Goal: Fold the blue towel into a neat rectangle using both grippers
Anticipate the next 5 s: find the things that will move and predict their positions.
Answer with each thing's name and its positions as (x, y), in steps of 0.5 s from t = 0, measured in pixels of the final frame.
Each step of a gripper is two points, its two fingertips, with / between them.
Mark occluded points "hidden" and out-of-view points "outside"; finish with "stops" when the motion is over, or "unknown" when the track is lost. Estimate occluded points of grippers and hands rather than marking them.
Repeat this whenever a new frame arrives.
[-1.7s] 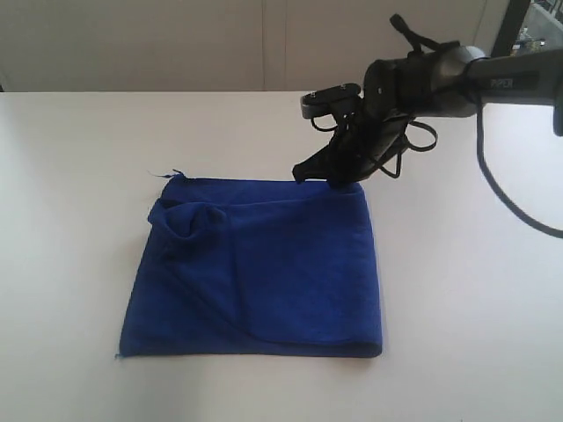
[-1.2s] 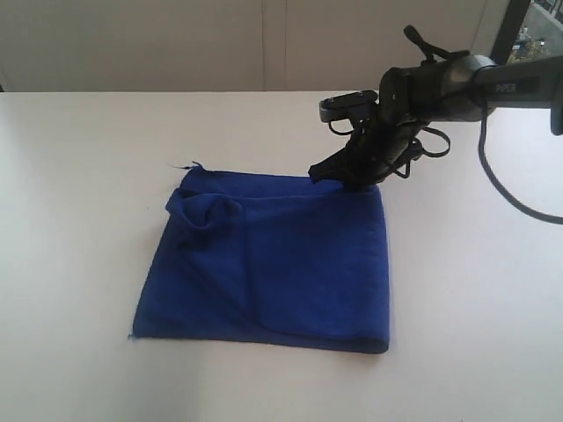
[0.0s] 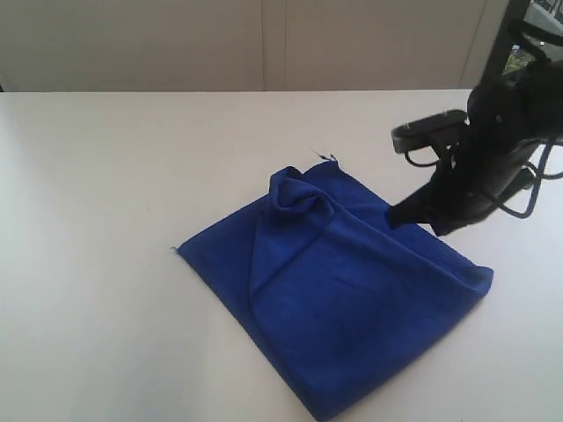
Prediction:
blue towel: (333, 283) (333, 283) (333, 283) (312, 255) (313, 252) stops
robot's left gripper: outside outside outside outside outside outside outside outside outside (17, 209)/(20, 208) (59, 179)/(63, 179)
robot's right gripper: (436, 232)/(436, 232) (263, 225)/(263, 224) (205, 260)/(205, 260) (220, 190)/(220, 190) (234, 166)/(234, 166) (285, 140)/(285, 140) (413, 167)/(413, 167) (399, 182)/(399, 182) (401, 187)/(401, 187) (377, 162)/(377, 162) (376, 169)/(376, 169)

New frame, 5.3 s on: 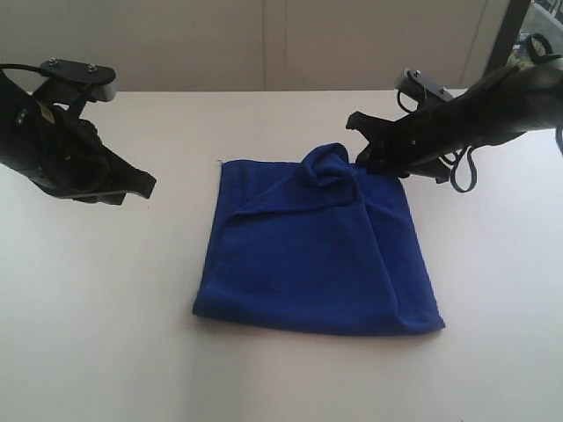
robot's left gripper: (116, 193)/(119, 193) (119, 195)/(123, 196) (120, 195)/(123, 195) (120, 195)/(123, 195) (120, 195)/(123, 195) (120, 195)/(124, 195) (138, 197)/(142, 197) (146, 193)/(150, 193) stops
robot's right gripper: (356, 164)/(367, 170) (349, 166)/(359, 174) (346, 165)/(360, 176) (351, 175)/(353, 176) (356, 146)/(356, 147) (395, 117)/(396, 117) (401, 109)/(402, 109) (359, 153)/(378, 157) (388, 120)/(426, 126) (445, 175)/(483, 182) (425, 191)/(453, 198)

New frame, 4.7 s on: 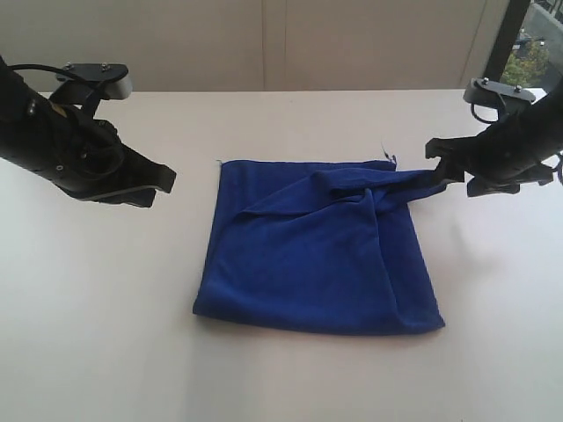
robot's left gripper: (147, 196)/(151, 196) (148, 196)/(151, 196) (148, 196)/(151, 196) (228, 195)/(231, 195) (262, 213)/(265, 213) (262, 213)/(265, 214) (262, 217)/(265, 218) (262, 217)/(265, 218) (262, 217)/(265, 217) (262, 217)/(266, 218) (270, 221)/(273, 221)
robot's right gripper: (431, 184)/(467, 192) (430, 190)/(449, 195) (442, 183)/(443, 183) (452, 114)/(453, 114) (402, 139)/(402, 139) (387, 89)/(388, 89) (401, 152)/(402, 152) (383, 91)/(384, 91) (400, 152)/(400, 152) (453, 179)/(454, 179) (434, 168)/(435, 168)

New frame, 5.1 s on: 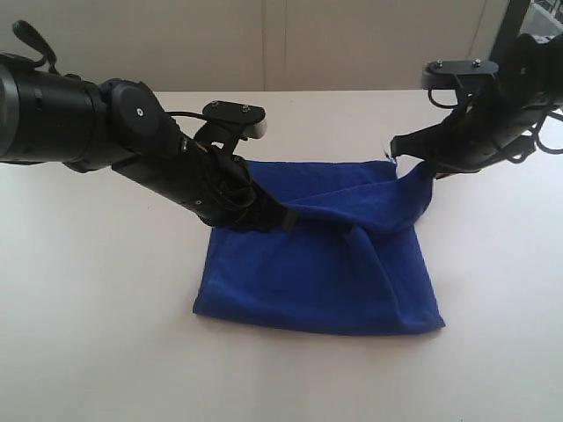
robot's left gripper: (270, 222)/(273, 223) (270, 223)/(273, 224) (267, 204)/(270, 205) (231, 174)/(234, 175) (228, 183)/(231, 185) (273, 239)/(276, 242) (312, 268)/(318, 282) (316, 257)/(320, 300) (323, 249)/(324, 292) (330, 241)/(329, 283) (335, 230)/(334, 272)
robot's right gripper: (433, 172)/(434, 172) (431, 187)/(435, 187) (419, 110)/(420, 110) (336, 129)/(337, 128) (417, 134)/(418, 134) (421, 171)/(422, 171) stops

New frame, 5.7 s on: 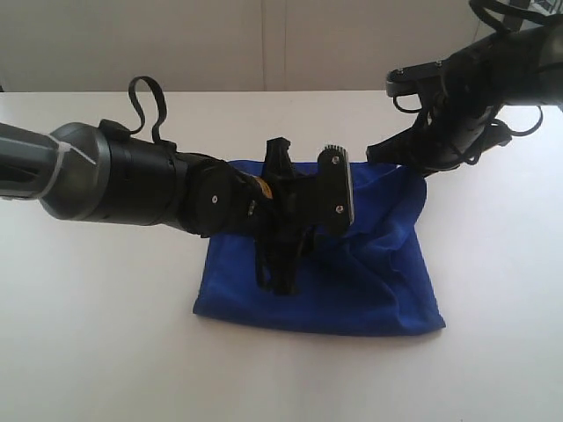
blue towel: (316, 250) (316, 250) (316, 250) (316, 250) (316, 250) (317, 248) (318, 236) (319, 232) (323, 260) (327, 287) (318, 294)
robot's left gripper: (319, 203)/(327, 243) (311, 227)/(320, 267) (320, 237)/(326, 265) (322, 240)/(328, 267) (324, 238)/(330, 262) (328, 222)/(329, 226) (294, 135)/(297, 139) (146, 132)/(150, 136) (93, 204)/(97, 209) (98, 279)/(100, 284) (158, 214)/(162, 217)
robot's right gripper: (419, 171)/(419, 171) (418, 171)/(419, 171) (417, 172)/(418, 172) (417, 172)/(418, 172) (417, 172)/(418, 172) (418, 168)/(419, 168) (466, 139)/(467, 139) (510, 123)/(511, 123) outside outside (535, 204)/(536, 204)

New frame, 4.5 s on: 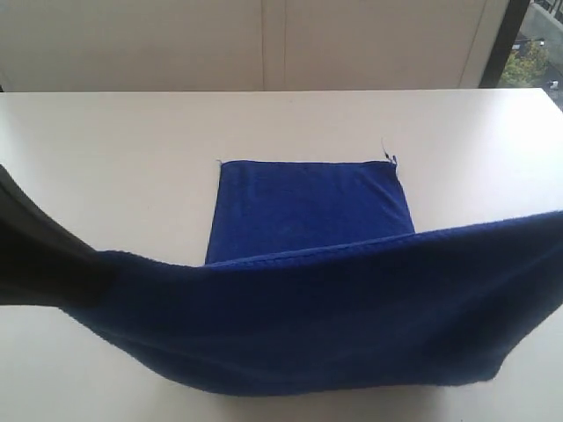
blue towel: (327, 287) (318, 294) (307, 283) (307, 281) (309, 269) (309, 264) (308, 260) (306, 257) (304, 253) stops
robot's left gripper: (98, 279)/(100, 284) (158, 214)/(162, 217) (177, 180)/(181, 182) (192, 171)/(196, 173) (208, 182)/(212, 183) (210, 177)/(213, 178) (217, 160)/(221, 161) (217, 162)/(220, 163) (201, 154)/(236, 164) (200, 144)/(234, 154) (200, 162)/(202, 163)
robot's right gripper: outside (535, 204)/(536, 204) (453, 188)/(454, 187) (445, 163)/(446, 163) (423, 185)/(423, 185) (413, 181)/(414, 181) (407, 160)/(408, 160) (398, 166)/(399, 166) (381, 162)/(409, 157) (405, 153)/(428, 148) (458, 172)/(458, 172)

